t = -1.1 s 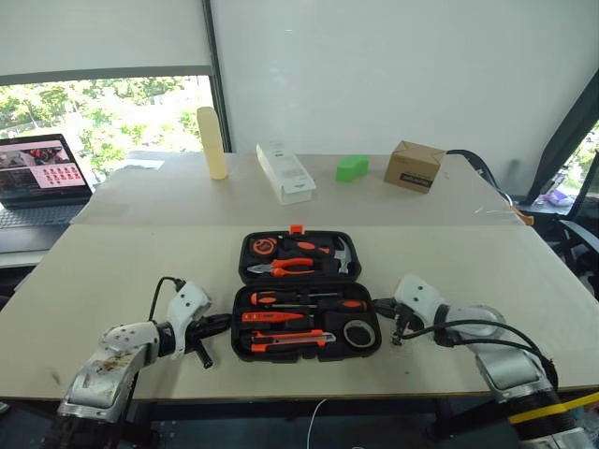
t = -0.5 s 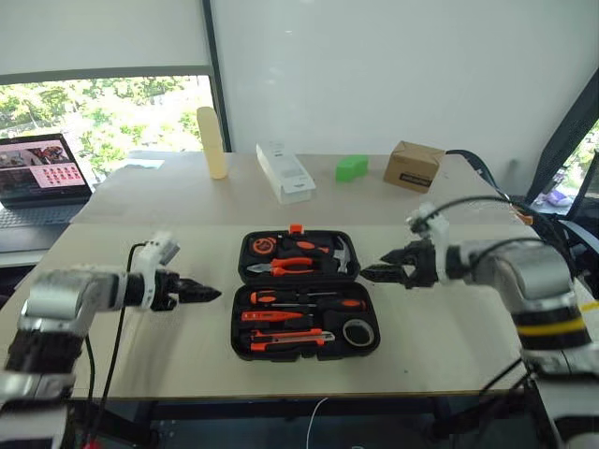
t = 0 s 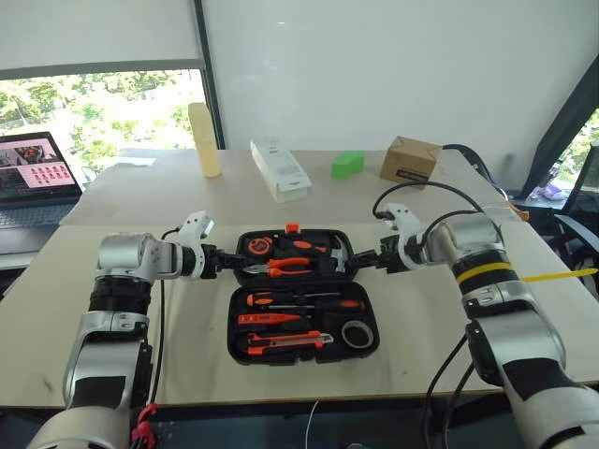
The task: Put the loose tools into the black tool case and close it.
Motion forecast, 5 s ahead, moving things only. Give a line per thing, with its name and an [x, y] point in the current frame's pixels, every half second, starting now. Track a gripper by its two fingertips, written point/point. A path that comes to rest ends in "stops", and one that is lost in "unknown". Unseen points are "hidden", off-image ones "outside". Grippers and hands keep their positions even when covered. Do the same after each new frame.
black tool case with orange latch: [300, 298] [297, 298] [299, 305] [307, 325] [315, 344] [316, 349] [316, 347] [309, 339] [298, 328] [292, 321] [293, 321]
left gripper: [266, 261]/[251, 266] [251, 266]/[245, 270] [244, 276]/[241, 284] [240, 297]/[238, 312] [236, 318]/[236, 341] [210, 315]/[214, 343] [226, 304]/[228, 315] [256, 294]/[255, 297] [274, 290]/[273, 294] [291, 290]/[290, 293] [297, 292]/[295, 295]
right gripper: [345, 262]/[343, 267] [342, 260]/[340, 265] [348, 264]/[346, 276] [366, 278]/[364, 302] [385, 291]/[382, 329] [414, 340]/[412, 365] [387, 381]/[386, 389] [357, 378]/[357, 381] [354, 361]/[354, 364] [343, 348]/[344, 350] [334, 343]/[335, 346]

